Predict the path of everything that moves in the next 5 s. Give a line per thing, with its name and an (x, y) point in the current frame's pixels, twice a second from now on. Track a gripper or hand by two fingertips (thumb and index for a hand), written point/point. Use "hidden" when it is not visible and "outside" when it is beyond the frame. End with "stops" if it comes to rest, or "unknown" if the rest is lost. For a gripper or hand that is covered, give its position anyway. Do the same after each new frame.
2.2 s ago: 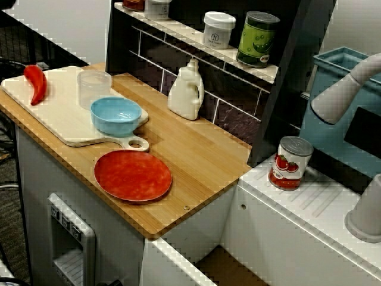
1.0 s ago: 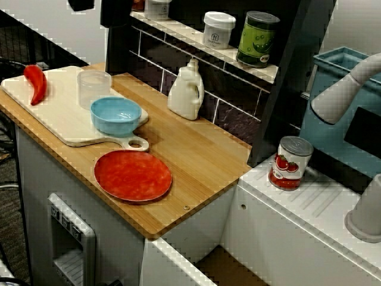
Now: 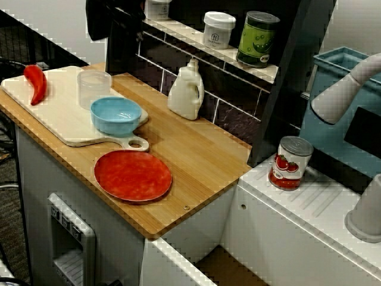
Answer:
black robot gripper: (99, 39)/(123, 58) (104, 56)/(128, 75) (105, 59)/(129, 78) (93, 70)/(116, 89) (85, 82)/(107, 102) (98, 90)/(120, 110) (117, 103)/(138, 124) (122, 111)/(142, 133) (121, 110)/(141, 131) (121, 109)/(140, 129) (121, 112)/(137, 130)

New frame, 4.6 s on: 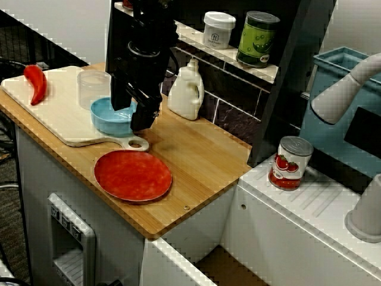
light blue bowl: (116, 116) (116, 116) (114, 112) (110, 105) (106, 97) (105, 102) (105, 117) (110, 133) (135, 160) (164, 181) (194, 206)
black robot gripper: (121, 108)/(140, 129) (121, 113)/(136, 131) (120, 114)/(132, 129) (118, 109)/(127, 121) (117, 104)/(122, 113) (115, 113)/(119, 121) (113, 131)/(116, 139) (116, 151)/(118, 159) (137, 182)/(140, 191) (165, 208)/(168, 217) (197, 237)/(201, 246)

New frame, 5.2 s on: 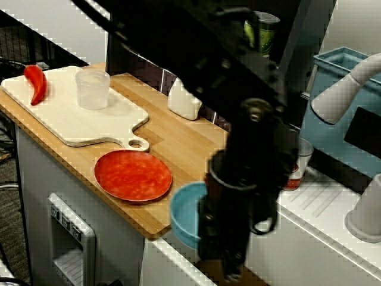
light blue bowl: (205, 217) (240, 214) (255, 209) (251, 218) (245, 231) (234, 244) (227, 254) (228, 256) (229, 257) (241, 279) (246, 285)
black robot gripper: (210, 249)/(214, 258) (246, 243)/(251, 252) (263, 235)/(267, 243) (259, 243)/(263, 251) (251, 257)/(255, 265) (240, 270)/(244, 277) (233, 281)/(237, 285) (234, 283)/(238, 285) (234, 284)/(238, 285) (229, 276)/(243, 285) (227, 260)/(243, 285)

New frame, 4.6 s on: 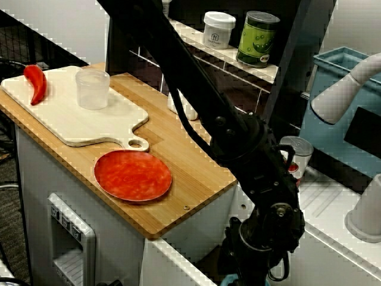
black robot gripper: (227, 274)/(244, 285) (227, 257)/(243, 285) (225, 235)/(241, 273) (221, 207)/(238, 243) (205, 186)/(221, 219) (185, 166)/(201, 198) (163, 144)/(179, 173) (140, 122)/(156, 148) (117, 99)/(134, 123) (107, 82)/(125, 103) (97, 64)/(116, 83)

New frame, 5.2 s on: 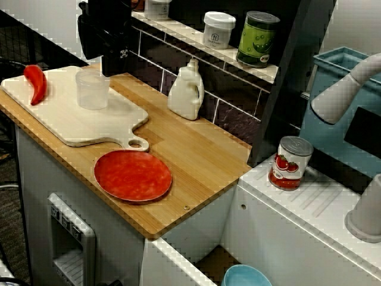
black robot gripper: (93, 57)/(112, 75) (95, 54)/(114, 72) (96, 55)/(114, 73) (95, 60)/(112, 77) (92, 66)/(108, 84) (91, 69)/(107, 87) (92, 71)/(109, 89) (95, 74)/(111, 92) (95, 80)/(112, 100) (97, 87)/(112, 106) (100, 93)/(111, 107)
human hand: outside outside outside (13, 9)/(16, 18) (27, 3)/(30, 9) (40, 14)/(44, 21) (52, 32)/(55, 42) (47, 37)/(49, 44) (43, 35)/(46, 43) (44, 32)/(47, 41) (46, 30)/(49, 38)

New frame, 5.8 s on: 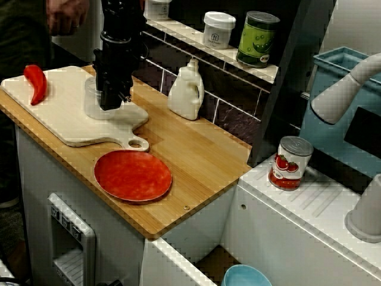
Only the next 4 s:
clear plastic cup: (101, 98) (115, 103) (127, 113) (154, 119) (174, 133) (184, 144) (183, 144) (180, 143) (178, 142)
black robot gripper: (106, 102)/(110, 108) (120, 108)/(124, 114) (132, 118)/(136, 125) (160, 125)/(163, 132) (180, 140)/(184, 147) (192, 148)/(196, 155) (184, 138)/(192, 149) (172, 124)/(186, 142) (165, 116)/(182, 137)
human hand: (49, 27)/(52, 35) (31, 9)/(36, 17) (0, 13)/(3, 22) outside outside outside outside outside outside

